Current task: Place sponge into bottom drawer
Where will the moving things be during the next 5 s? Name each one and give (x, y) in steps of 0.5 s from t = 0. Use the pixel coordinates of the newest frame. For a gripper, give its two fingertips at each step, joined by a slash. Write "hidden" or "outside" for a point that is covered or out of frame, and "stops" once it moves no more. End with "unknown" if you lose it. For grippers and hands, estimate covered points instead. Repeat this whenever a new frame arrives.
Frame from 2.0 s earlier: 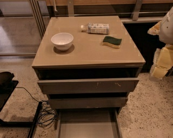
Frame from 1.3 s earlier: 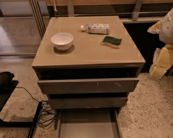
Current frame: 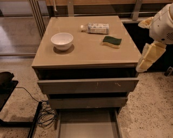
robot gripper with yellow fingers: (138, 71)/(138, 25) (130, 62)/(132, 22) (125, 54)/(129, 19) (122, 52)/(125, 19) (117, 50)/(119, 19) (113, 51)/(116, 21) (109, 53)/(113, 24) (109, 52)/(112, 26) (109, 52)/(112, 27) (109, 49)/(111, 30) (108, 46)/(109, 33)

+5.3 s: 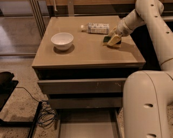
green and yellow sponge: (112, 42) (111, 41) (114, 41) (119, 40) (126, 41) (128, 49) (121, 72) (115, 88) (110, 93) (102, 103) (98, 110)
robot gripper with yellow fingers: (108, 45)/(108, 35) (107, 44)/(108, 35) (109, 44)/(109, 34) (114, 43)/(114, 33) (120, 45)/(121, 32) (122, 53)/(123, 38) (115, 76)/(117, 62) (109, 92)/(112, 79) (104, 96)/(106, 84) (97, 106)/(100, 94) (94, 113)/(97, 102)

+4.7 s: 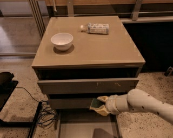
green and yellow sponge: (99, 106) (98, 110) (97, 111) (95, 114) (93, 117) (93, 119) (93, 120) (93, 123) (93, 127) (94, 129) (94, 130)
robot gripper with yellow fingers: (94, 110)/(97, 98) (94, 113)/(97, 102) (92, 114)/(96, 103) (91, 117)/(94, 106) (89, 120)/(93, 111) (89, 122)/(93, 113) (90, 124)/(94, 115) (89, 127)/(93, 117) (89, 130)/(93, 121) (90, 131)/(94, 123) (90, 132)/(95, 124)

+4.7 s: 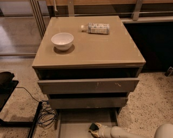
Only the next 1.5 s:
robot gripper with yellow fingers: (91, 132)/(95, 123) (90, 133)/(95, 124) (90, 134)/(95, 124) (90, 135)/(95, 125)

